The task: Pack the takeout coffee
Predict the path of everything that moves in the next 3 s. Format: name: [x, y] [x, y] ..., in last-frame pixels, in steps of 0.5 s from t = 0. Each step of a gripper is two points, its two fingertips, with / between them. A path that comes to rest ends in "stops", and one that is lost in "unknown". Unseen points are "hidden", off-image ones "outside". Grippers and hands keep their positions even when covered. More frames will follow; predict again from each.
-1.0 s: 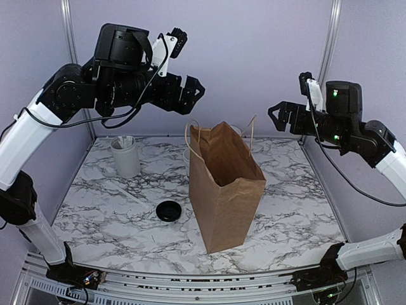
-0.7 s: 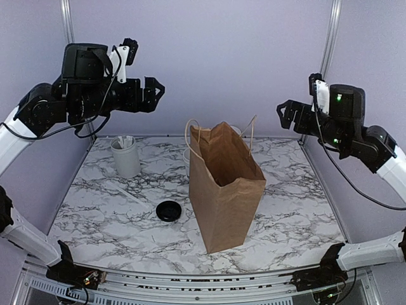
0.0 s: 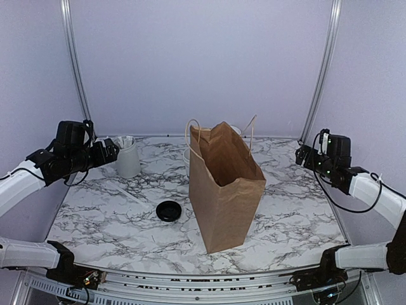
robot's left gripper: [96, 158]/[118, 149] [97, 187]/[116, 176] [84, 181]/[104, 170] [63, 176]/[84, 165] [64, 179]/[84, 171] [74, 172]/[95, 167] [74, 171]/[95, 167]
robot's right gripper: [296, 152]/[316, 160] [302, 163]/[324, 169] [298, 173]/[321, 174] [298, 169]/[321, 170] stops

